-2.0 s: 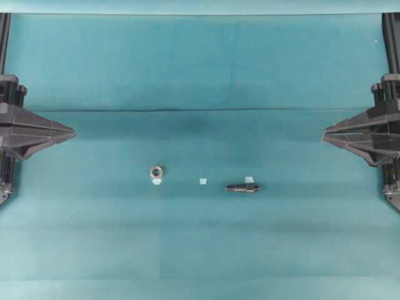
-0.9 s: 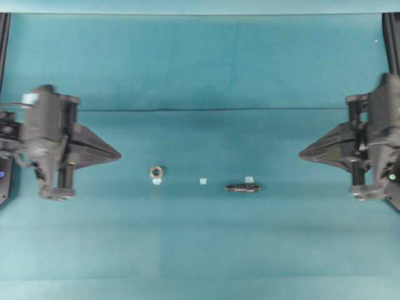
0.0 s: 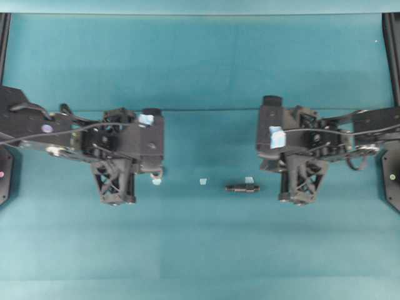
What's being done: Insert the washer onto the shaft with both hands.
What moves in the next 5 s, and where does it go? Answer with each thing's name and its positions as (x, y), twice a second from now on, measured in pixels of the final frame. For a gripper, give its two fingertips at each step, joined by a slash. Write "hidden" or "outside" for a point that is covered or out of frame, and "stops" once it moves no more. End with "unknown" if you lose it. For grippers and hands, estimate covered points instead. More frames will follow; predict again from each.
robot's left gripper: (153, 167)/(153, 168) (156, 161)/(156, 162) (155, 161)/(155, 162) (154, 146)/(154, 185) (159, 148)/(159, 186) (162, 151)/(161, 187) (162, 152)/(162, 188) (163, 153)/(162, 189) (162, 153)/(162, 189) (163, 154)/(162, 190) (163, 158)/(162, 187)
robot's right gripper: (264, 165)/(264, 165) (251, 169)/(251, 169) (250, 172)/(250, 169) (253, 196)/(254, 156) (249, 198)/(249, 159) (248, 202)/(247, 164) (248, 204)/(247, 167) (249, 204)/(248, 167) (248, 205)/(247, 168) (248, 205)/(247, 168) (248, 197)/(248, 174)

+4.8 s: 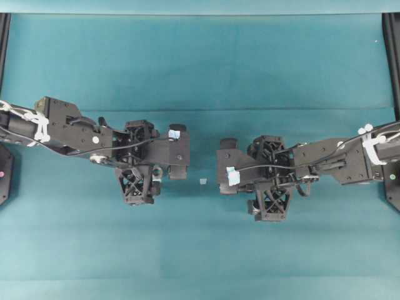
silver metal washer: (156, 172) (156, 174) (156, 177) (156, 178) (154, 176) (155, 175) (166, 171) (173, 169) (181, 167) (190, 170) (197, 173)
dark metal shaft: (242, 187) (242, 187) (242, 187) (243, 187) hidden (245, 181) (242, 180) (242, 181) (241, 181) (238, 182) (235, 183)
robot's left gripper: (163, 154)/(162, 190) (163, 168)/(163, 181) (163, 168)/(163, 181) (163, 168)/(163, 181) (162, 164)/(162, 178) (168, 163)/(167, 177) (172, 164)/(172, 178) (183, 161)/(182, 175) (185, 159)/(186, 173) (193, 161)/(193, 175) (200, 165)/(201, 180)
robot's right gripper: (248, 204)/(247, 169) (249, 188)/(248, 182) (249, 186)/(249, 182) (249, 186)/(249, 182) (250, 181)/(250, 178) (248, 181)/(249, 177) (247, 181)/(247, 177) (248, 182)/(248, 178) (245, 182)/(245, 179) (242, 183)/(242, 179) (238, 184)/(238, 180)

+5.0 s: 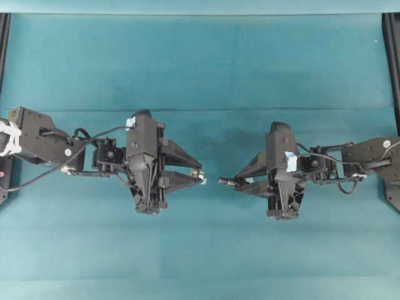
silver metal washer: (197, 173) (203, 176) (209, 177) (213, 178) (216, 179) (220, 180) (224, 182) (226, 183) (227, 183) stops
robot's left gripper: (200, 165)/(201, 180) (207, 168)/(207, 182) (212, 169)/(212, 183) (215, 169)/(216, 184) (219, 170)/(219, 184) (223, 171)/(224, 185) (225, 175)/(226, 189) (227, 176)/(228, 190) (230, 177)/(231, 191) (230, 177)/(231, 191) (229, 164)/(232, 203)
robot's right gripper: (238, 184)/(238, 180) (236, 183)/(236, 180) (234, 183)/(234, 180) (233, 183)/(233, 179) (233, 183)/(232, 179) (232, 183)/(232, 179) (231, 185)/(231, 181) stops

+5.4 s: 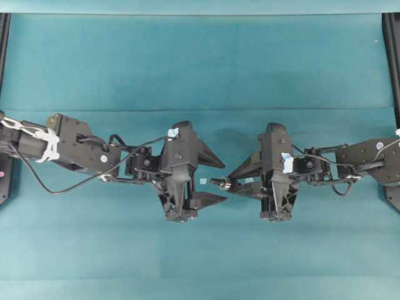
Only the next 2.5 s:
robot's left gripper: (224, 163)/(226, 203) (212, 163)/(214, 203) (186, 159)/(186, 200) (182, 159)/(183, 199) stops

